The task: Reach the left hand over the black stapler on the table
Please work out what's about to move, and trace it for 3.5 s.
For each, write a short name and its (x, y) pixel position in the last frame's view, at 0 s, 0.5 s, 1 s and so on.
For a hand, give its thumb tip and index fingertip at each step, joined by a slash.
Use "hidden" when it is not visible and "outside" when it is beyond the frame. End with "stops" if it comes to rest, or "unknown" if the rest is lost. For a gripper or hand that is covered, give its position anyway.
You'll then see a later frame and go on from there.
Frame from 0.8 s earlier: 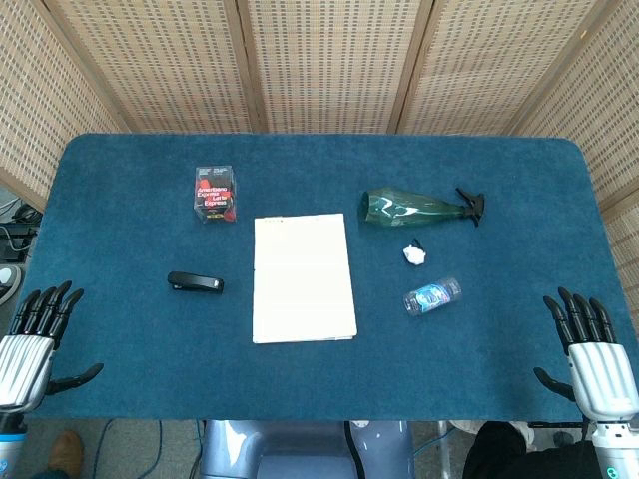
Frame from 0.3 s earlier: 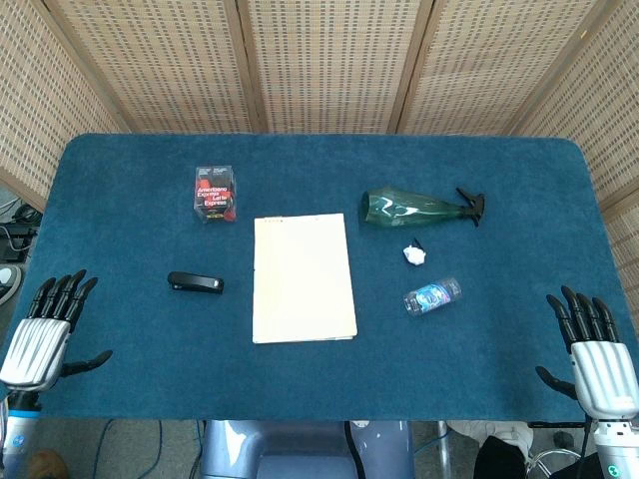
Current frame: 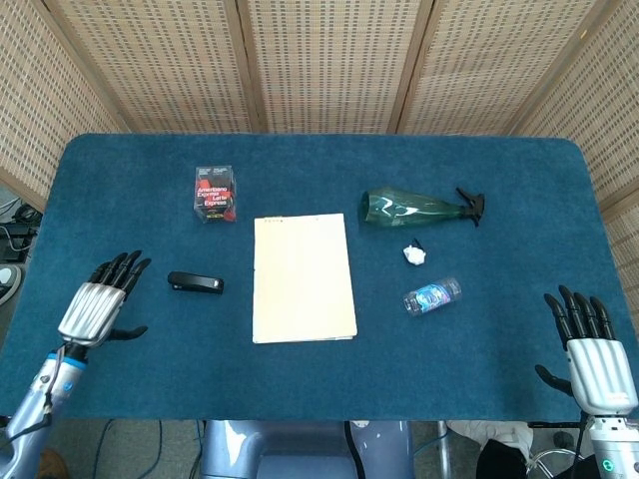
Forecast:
black stapler: (196, 282) (196, 282) (196, 282) (196, 282) (197, 274) (244, 275) (283, 278) (286, 290)
left robot hand: (147, 327)/(150, 259) (195, 303)/(211, 257) (206, 297)/(216, 266) (205, 295)/(214, 269) (207, 288)/(214, 263) (253, 289)/(265, 263) (290, 293)/(308, 264) (291, 305)/(316, 268)
right robot hand: (536, 367)/(546, 294) (542, 362)/(554, 290) (544, 360)/(556, 289) (543, 360)/(554, 289) (543, 361)/(555, 289) (553, 358)/(568, 286) (560, 355)/(579, 283) (561, 354)/(581, 283)

